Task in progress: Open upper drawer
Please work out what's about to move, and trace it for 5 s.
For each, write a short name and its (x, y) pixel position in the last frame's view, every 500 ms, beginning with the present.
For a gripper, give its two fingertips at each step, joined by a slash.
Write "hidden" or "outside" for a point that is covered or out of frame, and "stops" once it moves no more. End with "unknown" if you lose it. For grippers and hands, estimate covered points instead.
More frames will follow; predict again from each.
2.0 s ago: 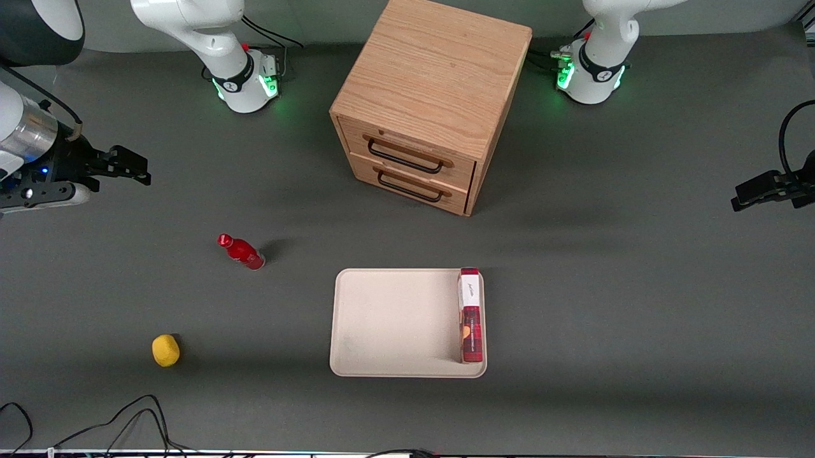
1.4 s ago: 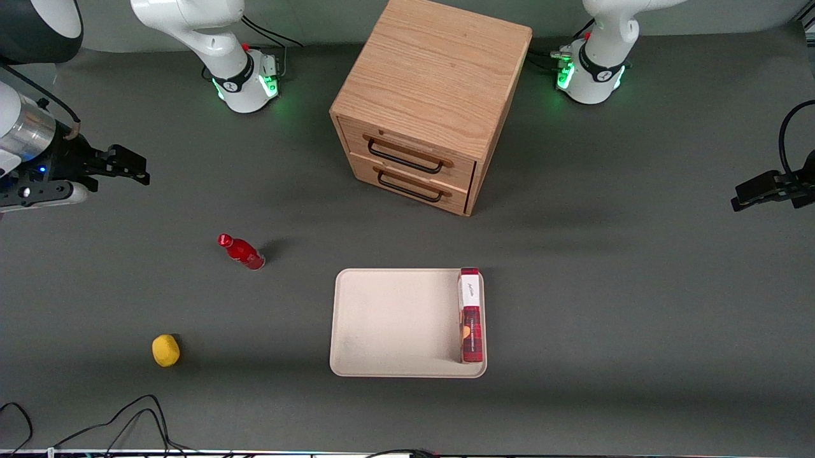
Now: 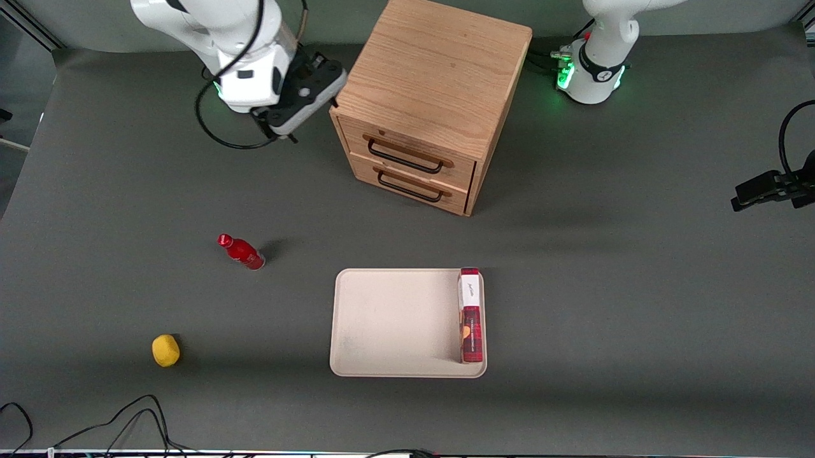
gripper: (292, 138)/(330, 106) (354, 144)/(383, 105) (377, 140)/(396, 99) (374, 145)/(393, 104) (371, 161)/(390, 121) (373, 172)/(391, 133) (386, 176)/(402, 137) (387, 183)/(403, 145) (387, 190)/(403, 152) (389, 196)/(404, 159) (390, 199)/(405, 163)

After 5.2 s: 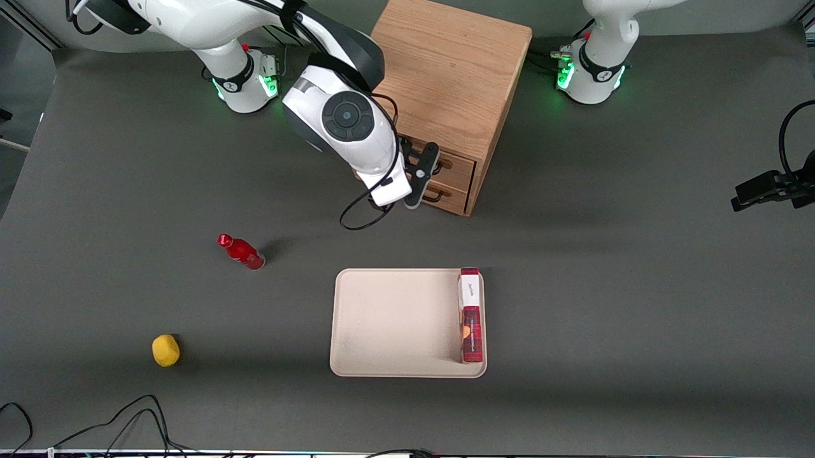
wooden upper drawer: (428, 106) (427, 109) (425, 112) (424, 115) (420, 124) (416, 133) (413, 142) (409, 152) (405, 160) (402, 167) (399, 174)
gripper: (391, 200)/(406, 163) (391, 208)/(406, 173) (391, 211)/(406, 175) (388, 216)/(404, 180) (385, 224)/(402, 189) (380, 235)/(398, 199) (377, 242)/(395, 207) (371, 256)/(391, 221) (368, 266)/(388, 230) (365, 273)/(385, 237) (361, 281)/(382, 245)

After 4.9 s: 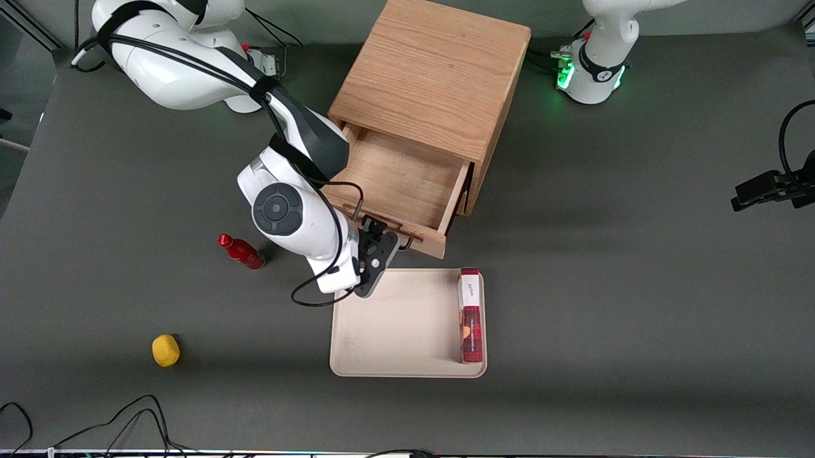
wooden upper drawer: (400, 172) (396, 179) (391, 190) (387, 200) stops
gripper: (362, 278)/(383, 242) (357, 286)/(379, 250) (349, 297)/(372, 261) (339, 306)/(363, 271) (336, 309)/(361, 274) (335, 311)/(360, 276) (327, 316)/(355, 279) (317, 306)/(346, 269) (265, 265)/(300, 231) (203, 214)/(244, 190) (162, 188)/(207, 182)

